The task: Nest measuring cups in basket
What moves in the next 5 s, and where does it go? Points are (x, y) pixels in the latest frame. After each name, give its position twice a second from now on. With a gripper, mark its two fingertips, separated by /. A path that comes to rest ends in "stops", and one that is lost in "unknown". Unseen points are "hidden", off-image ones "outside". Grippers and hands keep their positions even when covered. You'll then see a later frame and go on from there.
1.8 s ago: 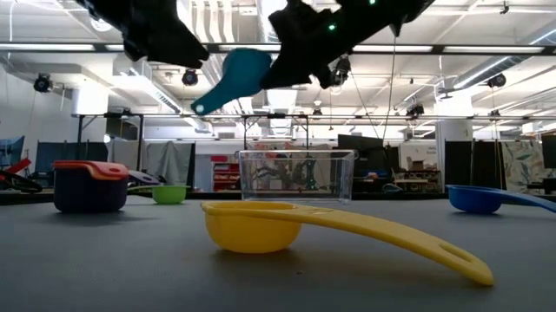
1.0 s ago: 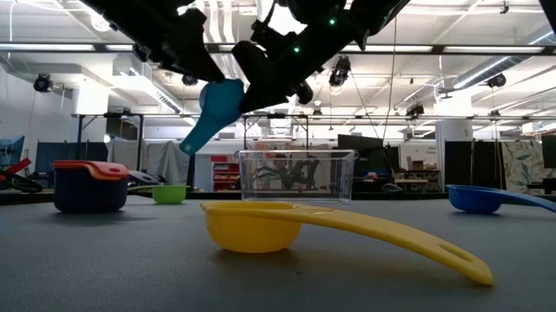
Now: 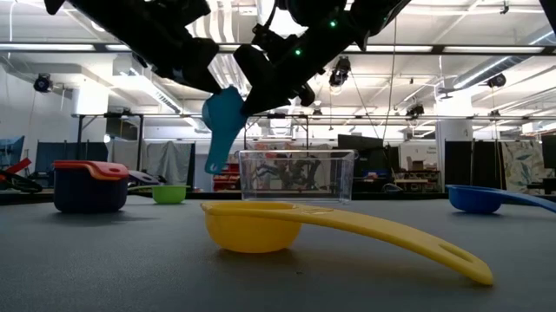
teal measuring cup: (223, 120) (224, 118) (191, 107) (158, 96) (122, 109) (95, 140) (85, 163) (83, 168) stops
robot's left gripper: (218, 90)/(218, 90) (217, 87)/(217, 87) (208, 86)/(208, 86) (168, 63)/(168, 63) (127, 74)/(127, 74) (106, 105)/(106, 105) (85, 129)/(86, 128) (106, 95)/(109, 90) (129, 71)/(132, 67) (131, 118)/(132, 118) (140, 147)/(146, 146)
robot's right gripper: (241, 107)/(241, 107) (244, 104)/(244, 104) (249, 76)/(256, 79) (269, 72)/(278, 77) (289, 70)/(297, 76) (293, 72)/(300, 78) (292, 70)/(299, 76) (305, 62)/(310, 68) (391, 118)/(396, 120) (390, 130)/(395, 131) (382, 128)/(386, 127)

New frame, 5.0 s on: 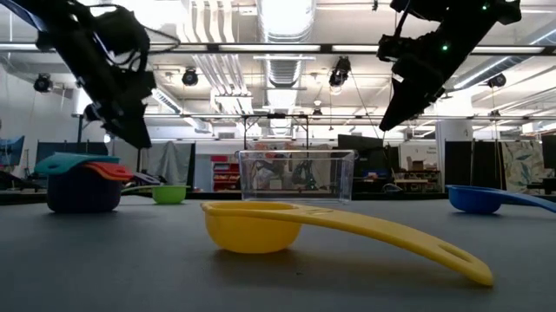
green measuring cup: (166, 193) (166, 193) (166, 193) (166, 193) (167, 193) (167, 193) (160, 186) (128, 149) (95, 113) (87, 129) (89, 157)
robot's left gripper: (140, 147)/(146, 146) (136, 172)/(151, 174) (123, 165)/(136, 171) (119, 194)/(133, 197) (164, 156)/(175, 156) (159, 174)/(168, 177) (156, 191)/(161, 192) (154, 157)/(154, 157) (103, 112)/(103, 112) (101, 126)/(101, 126) (102, 147)/(95, 145)
robot's right gripper: (382, 128)/(386, 127) (376, 126)/(380, 125) (378, 128)/(382, 127) (375, 126)/(379, 125) (372, 123)/(376, 123) (372, 123)/(376, 123) (372, 123)/(376, 123) (372, 123)/(376, 123) (370, 122)/(375, 122) (363, 116)/(368, 117) (363, 116)/(369, 118)

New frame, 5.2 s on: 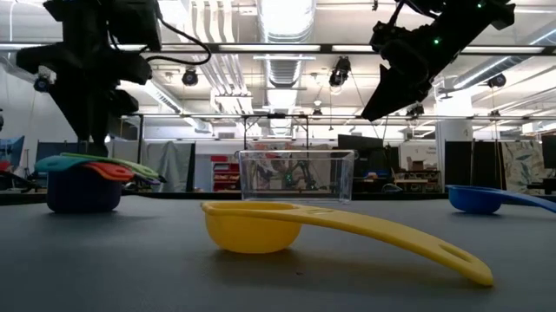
teal measuring cup: (83, 168) (83, 168) (83, 168) (85, 170) (161, 150) (215, 156) (249, 168) (257, 172) stops
green measuring cup: (91, 167) (91, 167) (91, 167) (93, 168) (165, 146) (219, 152) (251, 165) (260, 169) stops
dark purple measuring cup: (86, 189) (86, 189) (86, 189) (88, 189) (164, 169) (217, 174) (249, 185) (256, 189) stops
orange measuring cup: (89, 177) (89, 177) (89, 177) (91, 178) (166, 157) (219, 163) (252, 174) (259, 179) stops
red measuring cup: (88, 182) (88, 182) (88, 182) (90, 183) (165, 162) (218, 168) (251, 179) (258, 183) stops
robot's left gripper: (97, 144)/(86, 140) (75, 139)/(59, 135) (74, 160)/(54, 160) (83, 181)/(61, 184) (153, 158)/(149, 160) (205, 170)/(201, 172) (253, 175)/(247, 180) (229, 147)/(223, 149) (203, 93)/(202, 84) (163, 87)/(160, 78) (151, 99)/(147, 91)
robot's right gripper: (363, 116)/(368, 118) (347, 98)/(351, 102) (347, 97)/(350, 101) (347, 98)/(351, 103) (347, 98)/(351, 103) (347, 98)/(351, 102) (348, 100)/(352, 103) (350, 101)/(354, 105) (332, 93)/(337, 101) (329, 95)/(336, 104) (318, 125)/(326, 133)

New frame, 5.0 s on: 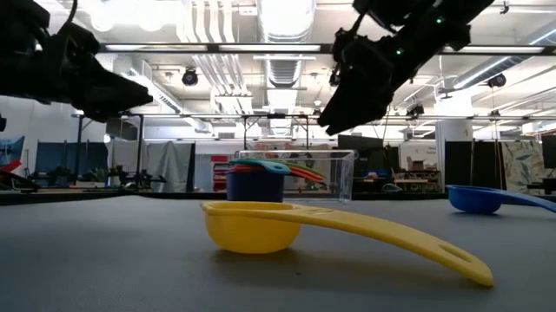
teal measuring cup: (257, 172) (257, 172) (258, 172) (260, 171) (256, 170) (248, 171) (249, 171) (251, 171) (250, 171) (246, 171) (242, 171)
green measuring cup: (260, 169) (260, 169) (260, 169) (262, 167) (257, 166) (248, 167) (249, 167) (251, 168) (249, 168) (244, 167) (239, 166)
dark purple measuring cup: (256, 189) (256, 189) (257, 189) (258, 187) (252, 186) (245, 188) (246, 188) (248, 188) (247, 188) (242, 188) (237, 188)
orange measuring cup: (259, 179) (259, 179) (259, 179) (260, 177) (255, 175) (248, 177) (248, 177) (250, 177) (248, 177) (244, 177) (239, 177)
red measuring cup: (258, 183) (258, 183) (258, 183) (259, 181) (254, 180) (247, 182) (247, 182) (249, 182) (247, 182) (243, 182) (238, 182)
robot's left gripper: (151, 99)/(147, 91) (150, 101)/(147, 92) (150, 102)/(147, 94) (150, 107)/(147, 100) (150, 115)/(146, 108) (162, 119)/(159, 115) (209, 120)/(208, 119) (254, 154)/(254, 154) (254, 158)/(253, 158) (246, 153)/(245, 153) (227, 132)/(226, 131)
robot's right gripper: (318, 125)/(326, 133) (272, 134)/(284, 142) (251, 161)/(267, 149) (281, 170)/(294, 155) (289, 179)/(291, 166) (288, 178)/(289, 164) (284, 176)/(287, 163) (284, 176)/(285, 163) (279, 168)/(275, 153) (275, 161)/(269, 146) (300, 170)/(291, 156)

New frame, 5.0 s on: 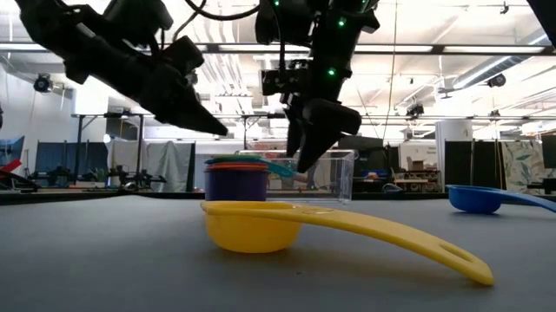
robot's left gripper: (227, 132)/(226, 131) (200, 156)/(201, 155) (213, 187)/(215, 187) (233, 185)/(235, 185) (239, 181)/(241, 181) (234, 186)/(235, 186) (231, 163)/(232, 162) (250, 177)/(253, 177) (277, 166)/(277, 164) (259, 143)/(258, 140) (217, 90)/(216, 86)
robot's right gripper: (300, 170)/(291, 156) (302, 174)/(301, 173) (293, 181)/(293, 181) (279, 176)/(279, 176) (288, 180)/(288, 180) (296, 178)/(296, 178) (296, 149)/(295, 149) (312, 154)/(312, 154) (312, 139)/(312, 139) (318, 147)/(316, 147) (289, 143)/(283, 144)

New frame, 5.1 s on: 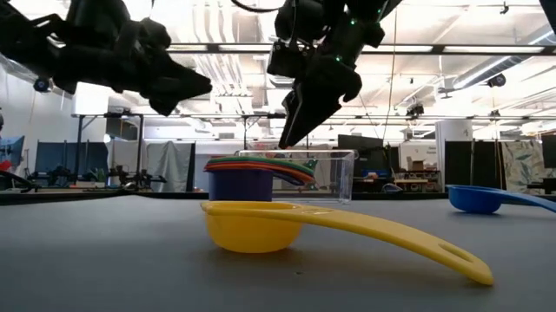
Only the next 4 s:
teal measuring cup: (246, 172) (248, 169) (242, 171) (240, 171) (239, 171) (244, 163) (237, 166) (229, 172) (229, 172)
green measuring cup: (248, 168) (250, 165) (243, 166) (242, 166) (240, 166) (245, 158) (239, 162) (231, 167) (231, 167)
dark purple measuring cup: (243, 188) (245, 184) (238, 187) (237, 187) (236, 187) (239, 177) (232, 181) (224, 188) (224, 188)
orange measuring cup: (247, 178) (248, 173) (242, 176) (240, 176) (239, 176) (243, 167) (236, 171) (228, 177) (228, 177)
red measuring cup: (246, 183) (247, 179) (241, 181) (239, 181) (238, 181) (241, 172) (235, 176) (227, 182) (227, 182)
robot's left gripper: (211, 89)/(210, 85) (208, 96)/(206, 92) (209, 98)/(208, 94) stops
robot's right gripper: (289, 143)/(282, 146) (292, 181)/(282, 180) (286, 178)/(279, 178) (282, 178)/(276, 174) (282, 173)/(268, 169) (286, 196)/(271, 191) (300, 188)/(290, 187) (290, 156)/(278, 156) (276, 165)/(266, 165)

